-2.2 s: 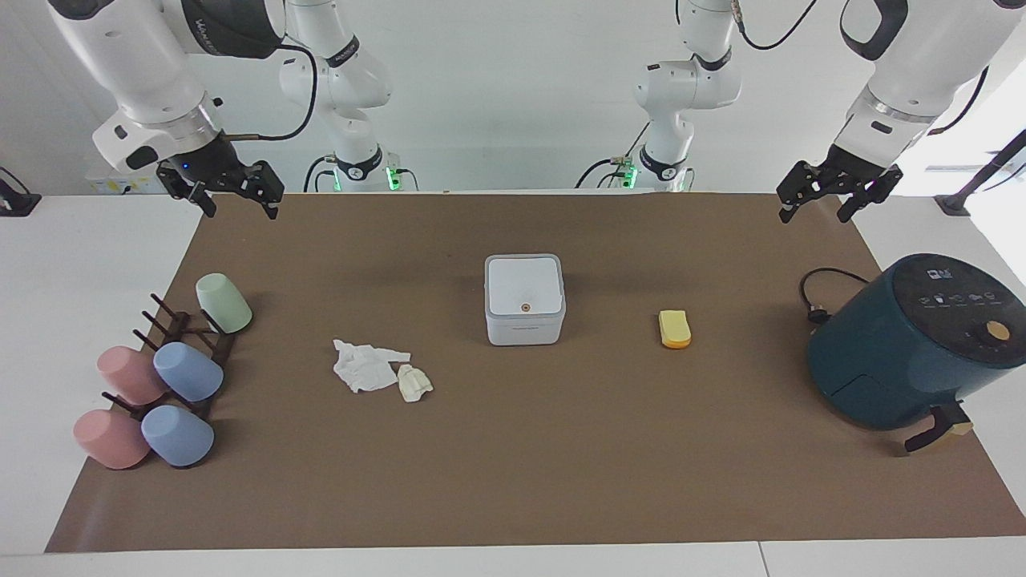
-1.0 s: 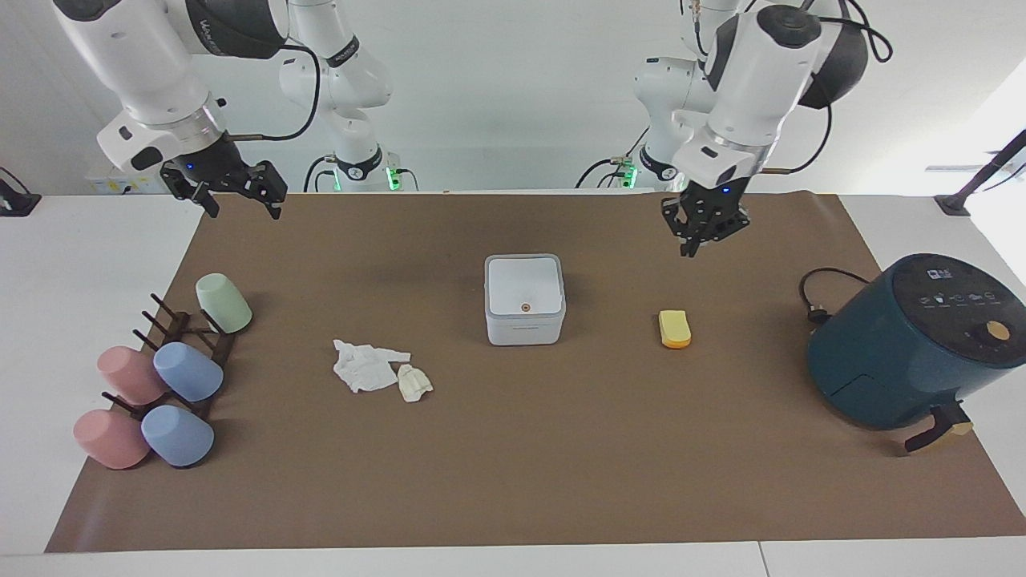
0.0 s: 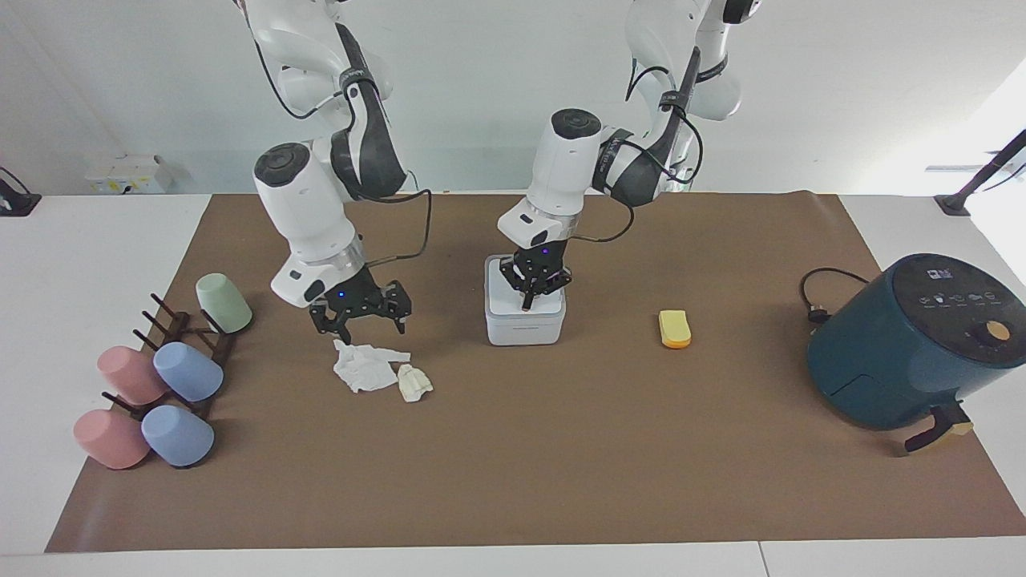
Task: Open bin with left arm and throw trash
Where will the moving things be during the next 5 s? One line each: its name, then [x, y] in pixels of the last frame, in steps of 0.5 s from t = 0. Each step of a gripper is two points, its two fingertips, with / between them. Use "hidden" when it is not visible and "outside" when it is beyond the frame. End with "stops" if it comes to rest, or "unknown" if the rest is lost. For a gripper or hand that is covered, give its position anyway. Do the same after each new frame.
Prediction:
small cream paper wad: [414, 383] [414, 383] [414, 383] [421, 382] [457, 353] [510, 292] [526, 265] [516, 278] [516, 294] [516, 303] [516, 303]
yellow food piece: [675, 329] [675, 329] [675, 329] [675, 329] [675, 329] [675, 329] [675, 329] [675, 329] [670, 329] [672, 320] [658, 299]
robot's left gripper: [526, 307]/[526, 307] [528, 299]/[528, 299] [582, 244]/[583, 244] [660, 244]/[688, 245] [743, 239]/[796, 240] [769, 239]/[824, 238] [720, 310]/[771, 312] [682, 330]/[726, 333] [656, 333]/[694, 333] [664, 329]/[669, 329] [674, 294]/[678, 294]
robot's right gripper: [351, 342]/[401, 332] [373, 366]/[417, 354] [395, 376]/[422, 366] [416, 383]/[430, 377] [443, 366]/[444, 366] [508, 277]/[509, 277] [522, 258]/[524, 258] [512, 279]/[514, 279] [502, 280]/[523, 278] [440, 297]/[490, 290] [350, 346]/[397, 328]

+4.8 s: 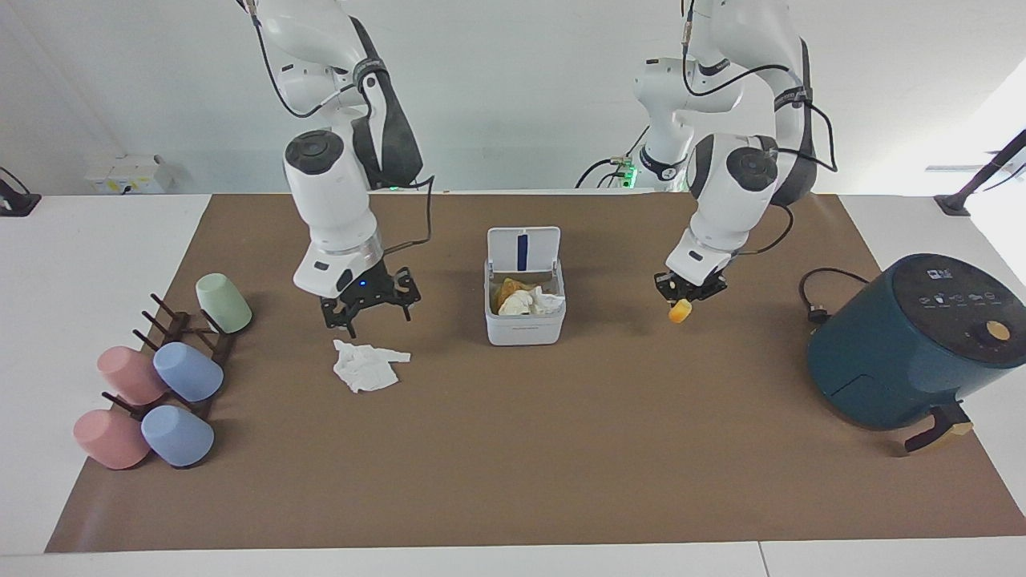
crumpled white tissue: [367, 365] [367, 365] [366, 366] [363, 367] [369, 365] [387, 350] [487, 289] [529, 285] stops
yellow food piece: [681, 308] [624, 286] [551, 292] [531, 297] [525, 293] [523, 292] [523, 292] [523, 295] [523, 297] hidden hidden
robot's left gripper: [675, 309]/[679, 309] [617, 287]/[621, 286] [542, 295]/[545, 295] [526, 300]/[530, 300] [513, 287]/[547, 286] [539, 263]/[584, 260] [660, 260]/[708, 258] [758, 245]/[810, 245] [777, 220]/[831, 220] [788, 214]/[841, 213] [785, 212]/[838, 211]
robot's right gripper: [356, 335]/[406, 319] [353, 357]/[398, 341] [346, 368]/[390, 353] [344, 365]/[379, 353] [362, 360]/[364, 359] [375, 342]/[376, 341] [476, 275]/[477, 275] [521, 271]/[523, 271] [517, 266]/[535, 265] [504, 262]/[549, 261] [422, 276]/[475, 277]

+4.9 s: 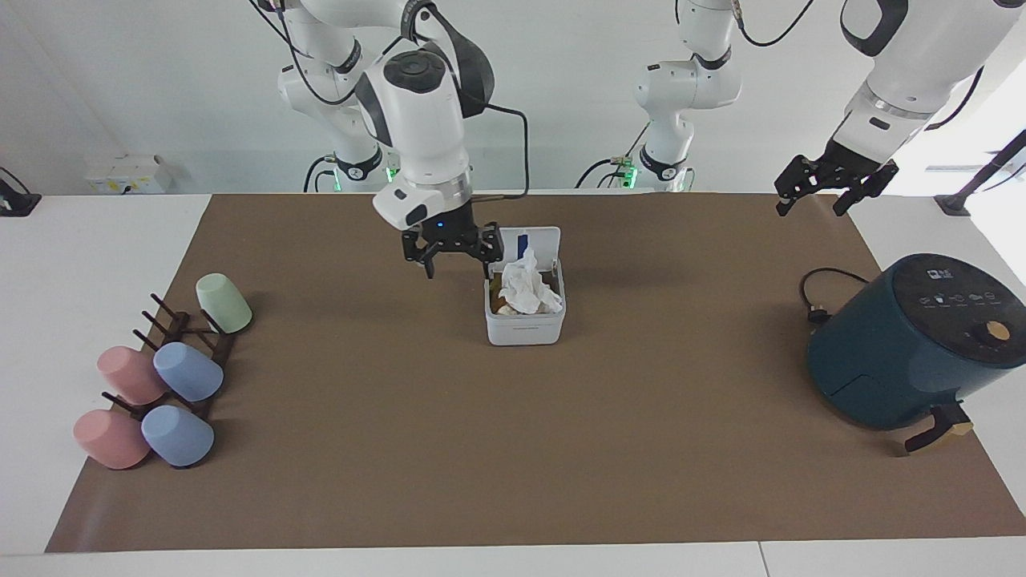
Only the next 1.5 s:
robot's right gripper: [435, 275]/[487, 276] [297, 234]/[355, 237] [235, 210]/[292, 213] [220, 216]/[277, 219]

